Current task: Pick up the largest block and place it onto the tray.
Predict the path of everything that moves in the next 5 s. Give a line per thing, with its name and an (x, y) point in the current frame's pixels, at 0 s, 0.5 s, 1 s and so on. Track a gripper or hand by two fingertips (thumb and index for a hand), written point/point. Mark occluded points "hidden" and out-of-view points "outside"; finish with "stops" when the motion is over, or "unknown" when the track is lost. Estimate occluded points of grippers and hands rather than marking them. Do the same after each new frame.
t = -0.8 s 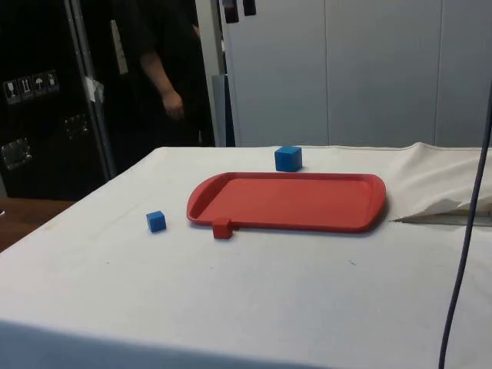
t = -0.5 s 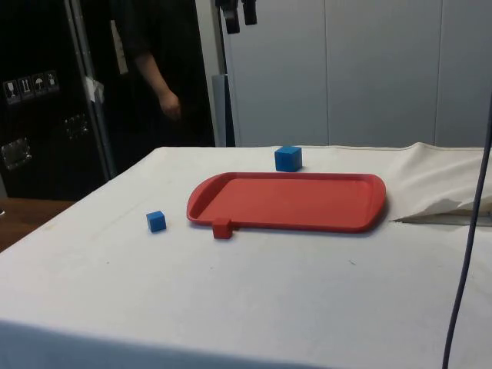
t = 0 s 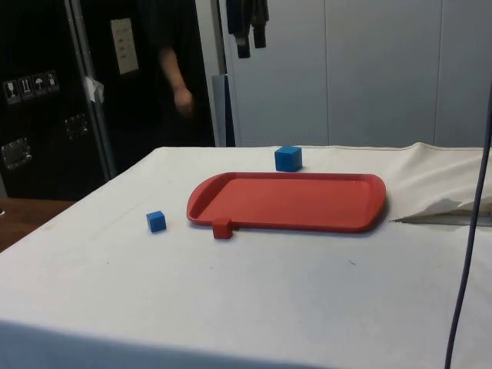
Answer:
black robot gripper: (244, 57)/(260, 47) (255, 81)/(271, 71) (263, 95)/(278, 84) (270, 109)/(285, 97) (276, 123)/(291, 110) (276, 133)/(291, 119) (275, 143)/(291, 129) (277, 151)/(292, 136) (279, 158)/(294, 143) (281, 161)/(294, 149) (284, 162)/(292, 152)
human hand: (193, 110)/(190, 117) (213, 105)/(211, 111) stops

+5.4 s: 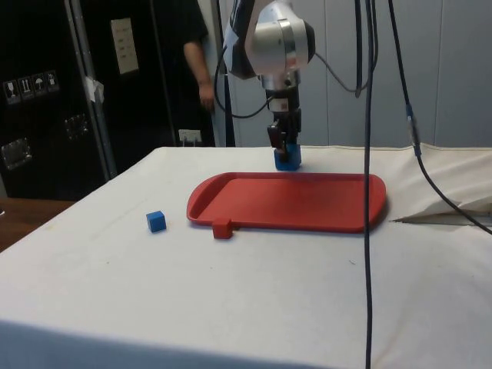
large blue cube: (288, 157) (281, 140) (272, 133) (265, 135) (259, 144) (253, 157) (257, 173) (265, 184) (269, 189) stops
black robot gripper: (284, 161)/(292, 151) (276, 143)/(285, 133) (268, 137)/(278, 126) (261, 138)/(271, 127) (254, 148)/(266, 136) (248, 161)/(260, 149) (252, 177)/(264, 164) (260, 188)/(272, 175) (261, 191)/(277, 177) (256, 188)/(278, 172) (248, 181)/(271, 167)
human hand: (214, 105)/(211, 111) (214, 105)/(211, 111) (214, 105)/(211, 111) (214, 105)/(211, 111) (214, 105)/(211, 111) (214, 105)/(211, 111) (214, 105)/(211, 111) (214, 106)/(211, 112) (214, 106)/(211, 112) (212, 91)/(211, 97) (206, 29)/(209, 35)

